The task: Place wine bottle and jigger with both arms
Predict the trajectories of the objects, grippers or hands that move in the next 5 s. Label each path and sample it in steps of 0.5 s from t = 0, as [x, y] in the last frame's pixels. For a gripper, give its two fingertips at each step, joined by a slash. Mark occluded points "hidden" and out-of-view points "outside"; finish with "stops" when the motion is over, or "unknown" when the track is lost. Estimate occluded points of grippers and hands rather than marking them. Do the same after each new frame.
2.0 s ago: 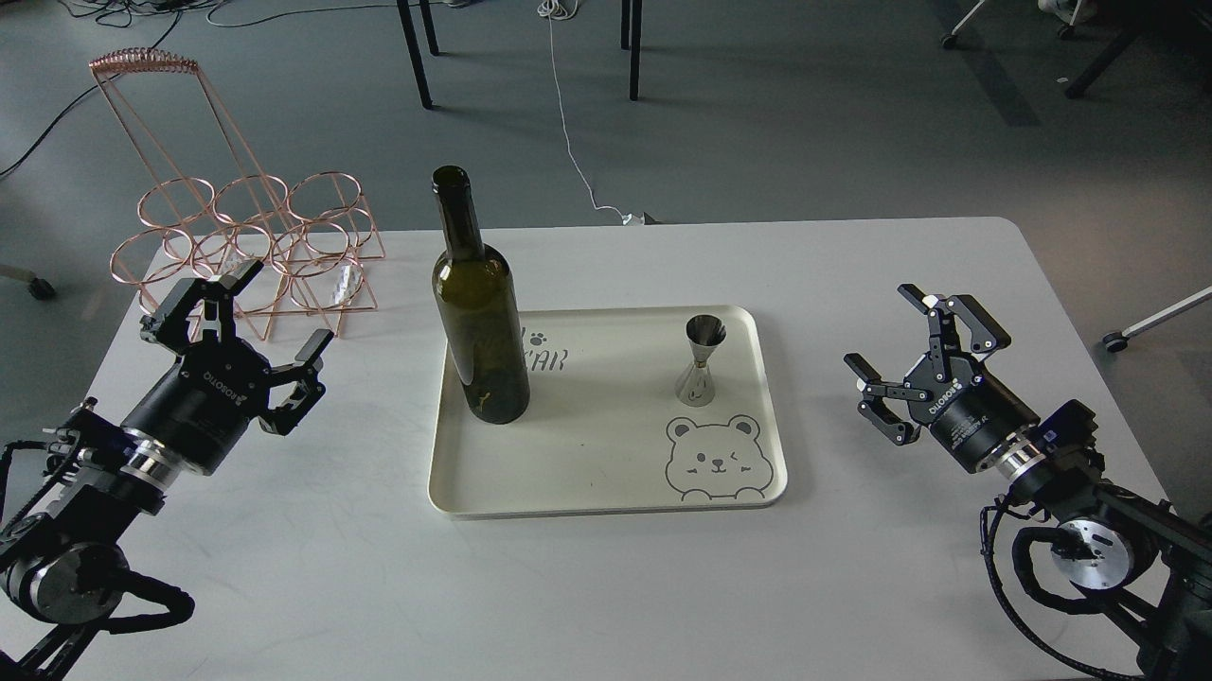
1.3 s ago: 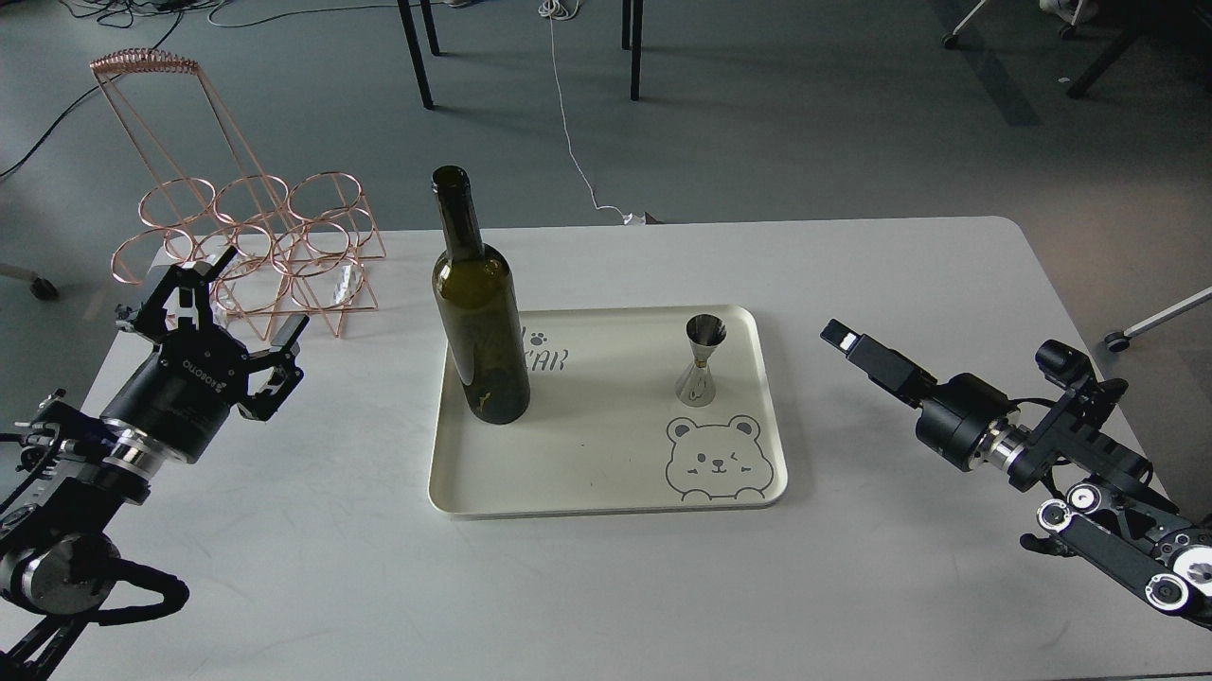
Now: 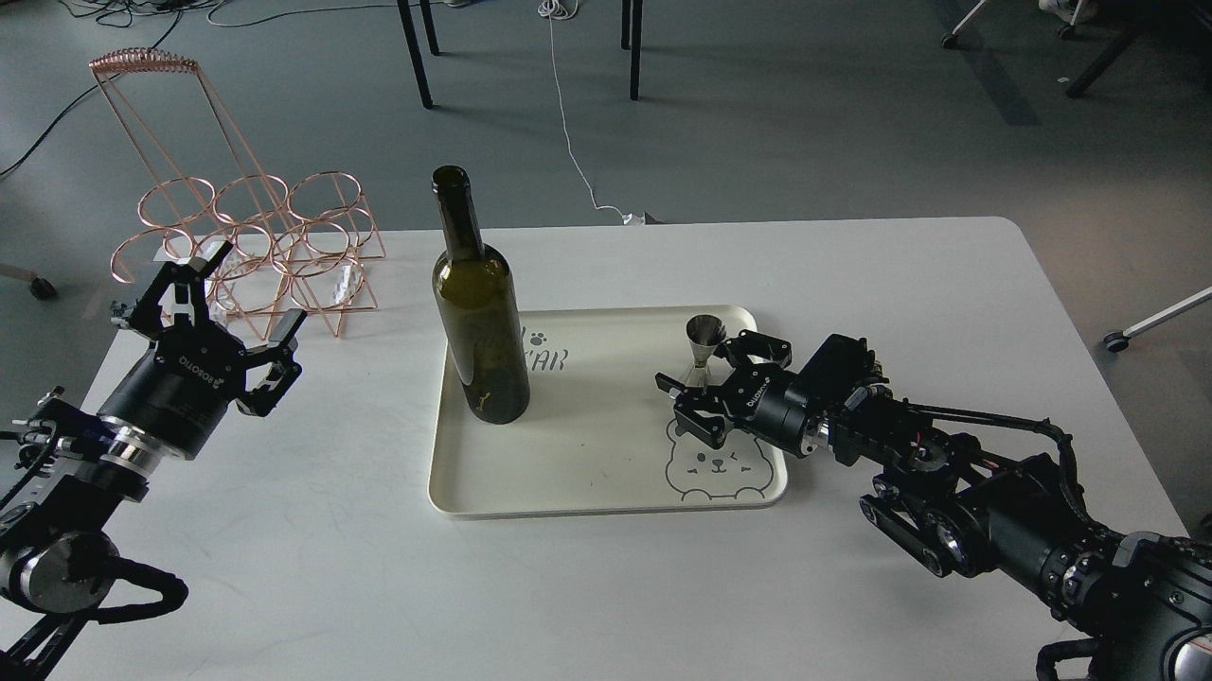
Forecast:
steel jigger: [701, 359] [704, 336] [776, 283] [901, 331] [905, 344] [902, 343] [901, 342] [901, 342] [901, 342] hidden [901, 342]
robot's left gripper: [230, 250]/[301, 312] [225, 246]/[298, 308] [223, 244]/[297, 306] [232, 248]/[305, 310] [232, 248]/[305, 310] [232, 248]/[305, 310] [228, 246]/[301, 307] [202, 212]/[279, 275] [163, 138]/[254, 210] [381, 251]/[365, 264] [418, 238]/[360, 188]
robot's right gripper: [663, 373]/[684, 351] [660, 331]/[673, 318] [771, 234]/[787, 224] [871, 307]/[887, 304] [873, 319]/[899, 315] [855, 316]/[913, 305] [921, 349]/[982, 329] [965, 269]/[1010, 275] [948, 65]/[916, 140] [828, 205]/[792, 272] [826, 220]/[791, 287]

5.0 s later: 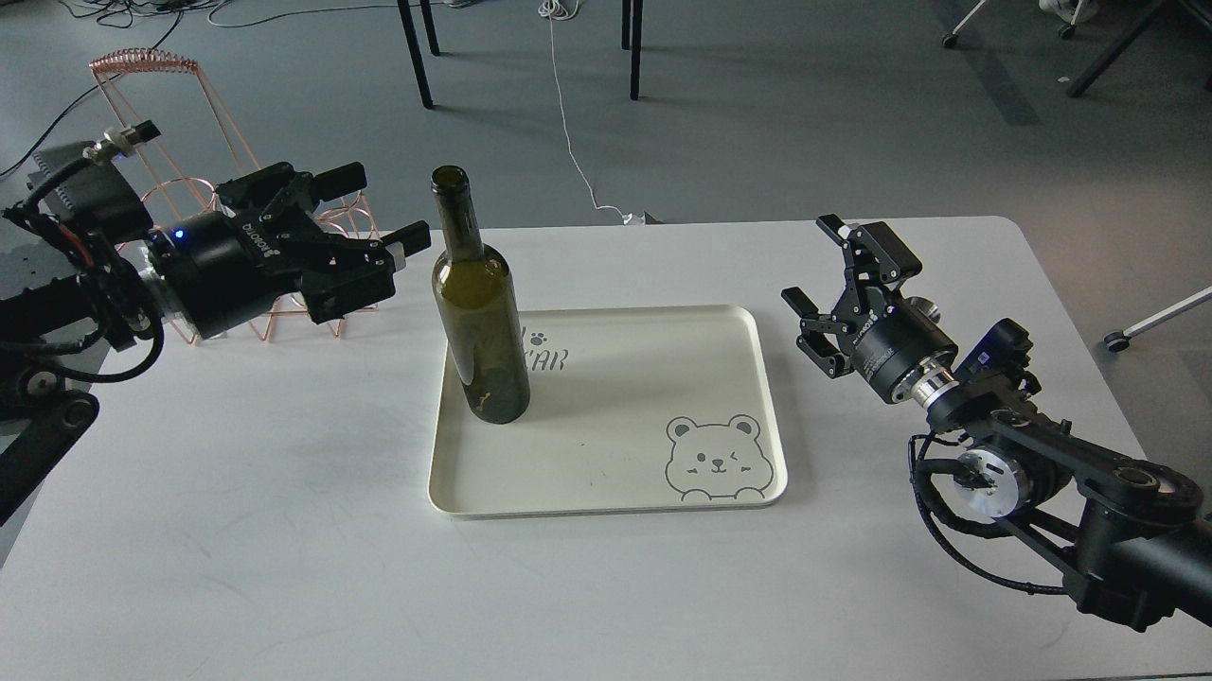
dark green wine bottle: [479, 308] [479, 308] [479, 308] [479, 308] [477, 284] [441, 144] [278, 111] [271, 105] [273, 118] [276, 138] [276, 142]
robot's left gripper: [420, 238]/[362, 188] [473, 233]/[417, 181] [513, 243]/[461, 192] [523, 231]/[489, 200] [510, 219]/[502, 211] [448, 12]/[438, 4] outside outside outside [285, 5]/outside [284, 8]/[270, 2]

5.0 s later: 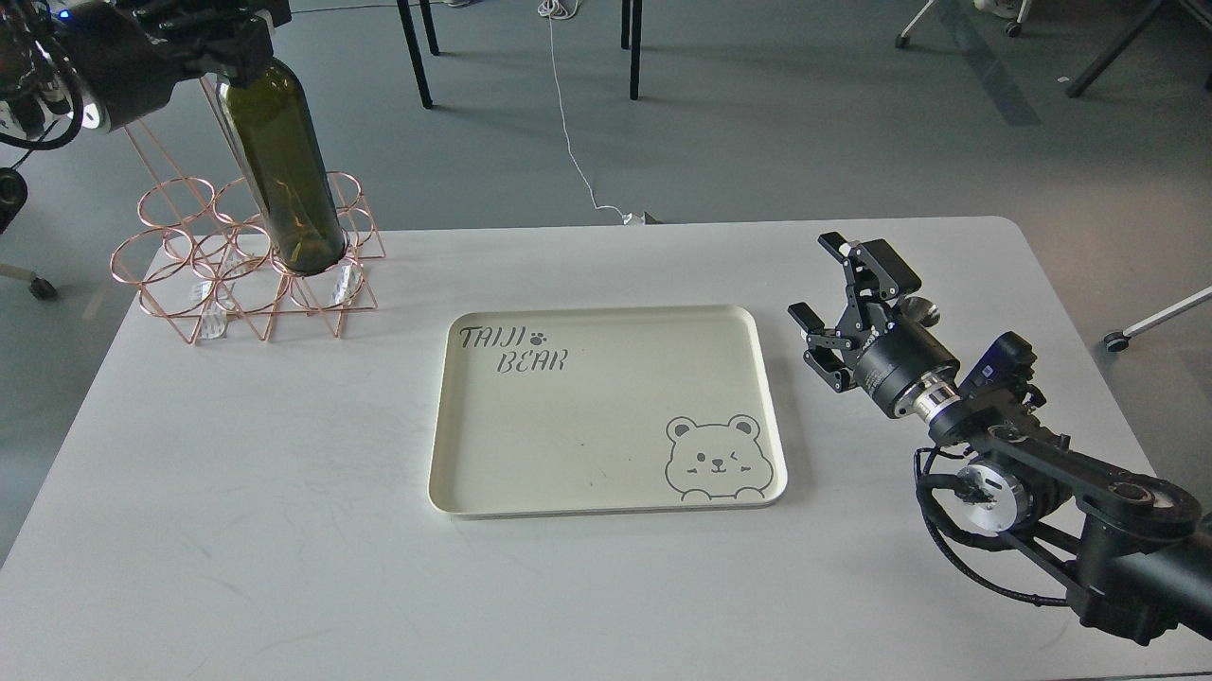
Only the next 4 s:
dark green wine bottle: [276, 142] [276, 144] [280, 155] [279, 173] [293, 212] stops
robot's left gripper: [284, 8]/[270, 2] [283, 11]/[268, 6] [285, 29]/[268, 23] [280, 53]/[257, 46] [285, 65]/[258, 57] [295, 72]/[228, 53] outside [395, 76]/[422, 141] unknown

